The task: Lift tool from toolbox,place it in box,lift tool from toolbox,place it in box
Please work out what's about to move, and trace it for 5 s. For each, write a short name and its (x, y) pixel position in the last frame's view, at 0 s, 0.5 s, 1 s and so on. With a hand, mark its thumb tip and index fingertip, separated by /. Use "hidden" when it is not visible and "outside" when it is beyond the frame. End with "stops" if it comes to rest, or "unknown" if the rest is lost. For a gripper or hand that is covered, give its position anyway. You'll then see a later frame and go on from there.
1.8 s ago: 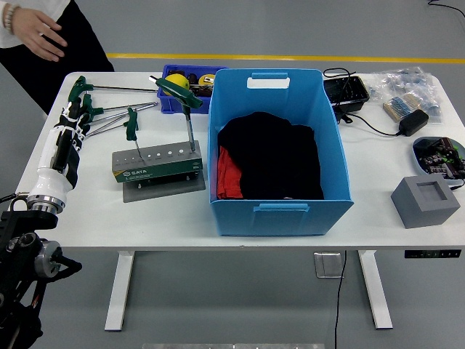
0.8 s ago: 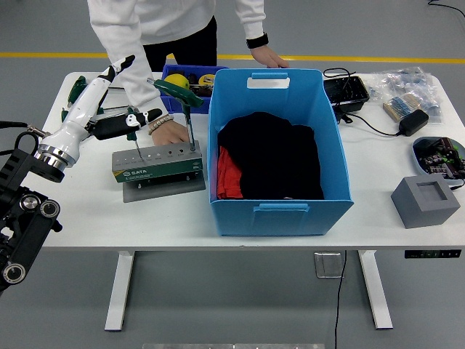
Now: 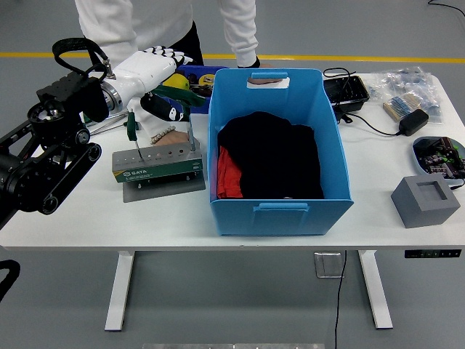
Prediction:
large green T-handle hex key: (183, 113) (184, 113) (184, 113) (184, 113) (184, 113) (188, 111) (191, 108) (192, 98) (194, 97) (195, 102) (193, 108)
small green T-handle hex key: (134, 140) (134, 140) (134, 140) (134, 140) (134, 140) (136, 140) (138, 140) (138, 133) (142, 138) (147, 155) (144, 156)
grey and green metal tool rack: (159, 171) (159, 171) (159, 171) (159, 171) (159, 171) (160, 171) (161, 170) (162, 165) (166, 164) (170, 173) (168, 177)
left robot hand: (188, 119)/(192, 60) (187, 121)/(185, 78) (195, 122)/(182, 89) (203, 121)/(181, 91) (205, 118)/(180, 91) (209, 114)/(185, 87) (205, 105)/(189, 80) (201, 95)/(189, 71) (202, 94)/(191, 70) (204, 100)/(193, 75) (202, 106)/(191, 80)
human hand on the left: (186, 138)/(189, 146) (186, 138)/(189, 146) (186, 138)/(189, 146) (186, 138)/(189, 146) (186, 138)/(189, 146) (188, 138)/(190, 146) (190, 138)/(192, 146) (188, 136)/(190, 145) (170, 138)/(181, 137) (166, 149)/(178, 138) (169, 154)/(179, 142)

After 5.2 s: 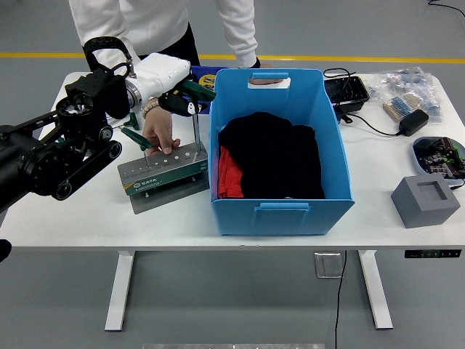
large green T-handle hex key: (192, 110) (195, 99) (207, 69) (248, 70) (293, 128) (287, 153) (271, 148) (259, 150) (266, 153) stops
left robot hand: (201, 108)/(190, 82) (205, 97)/(194, 70) (219, 67)/(205, 37) (264, 68)/(248, 33) (305, 126)/(295, 93) (293, 156)/(288, 128) (293, 135)/(289, 106) (327, 98)/(323, 73) (328, 108)/(325, 79) (217, 124)/(211, 98) (180, 147)/(175, 124)
human hand on the left: (168, 153)/(179, 142) (166, 151)/(180, 142) (165, 146)/(169, 147) (166, 144)/(152, 155) (164, 144)/(151, 154) (164, 143)/(151, 153) (165, 143)/(152, 153) (166, 144)/(153, 153) (166, 145)/(155, 153) (169, 146)/(159, 152) (169, 146)/(159, 152)

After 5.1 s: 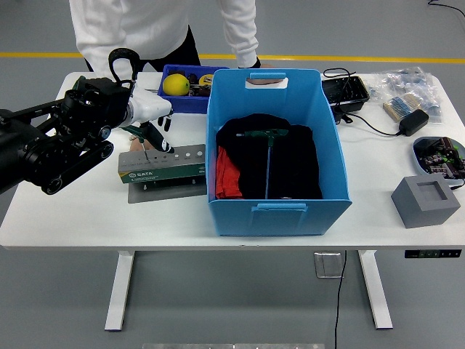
small green T-handle hex key: (141, 145) (141, 145) (141, 145) (140, 145) (141, 144) (143, 142) (149, 137) (153, 127) (155, 114) (163, 98) (212, 82)
left robot hand: (173, 151)/(167, 129) (162, 164)/(153, 144) (158, 167)/(149, 146) (155, 167)/(146, 144) (154, 167)/(145, 143) (154, 165)/(146, 141) (159, 156)/(152, 134) (165, 140)/(155, 121) (167, 126)/(153, 108) (176, 108)/(160, 89) (227, 94)/(207, 73)
human hand on the left: (169, 146)/(159, 152) (169, 146)/(159, 152) (169, 146)/(159, 152) (167, 147)/(157, 152) (159, 146)/(151, 151) (144, 126)/(136, 135) (122, 95)/(110, 109) (116, 109)/(112, 119) (127, 151)/(139, 148) (126, 147)/(134, 147) (98, 110)/(94, 117)

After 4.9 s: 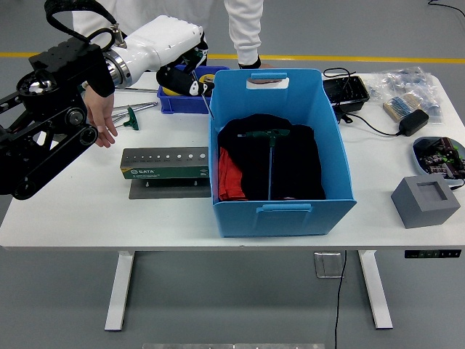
small green T-handle hex key: (198, 74) (261, 108) (277, 130) (275, 159) stops
left robot hand: (214, 86)/(193, 65) (267, 122)/(254, 99) (271, 142)/(276, 116) (265, 137)/(269, 101) (222, 90)/(219, 55) (144, 68)/(144, 57) (110, 82)/(123, 78) (119, 98)/(123, 101) (112, 94)/(120, 96) (100, 83)/(111, 86) (91, 74)/(103, 76)
human hand on the left: (117, 135)/(114, 142) (39, 35)/(35, 39) outside outside outside outside outside outside outside outside outside
human hand on the right: (249, 80)/(269, 83) (239, 66)/(255, 68) (145, 44)/(157, 44) (54, 38)/(68, 40) outside outside outside outside outside outside outside

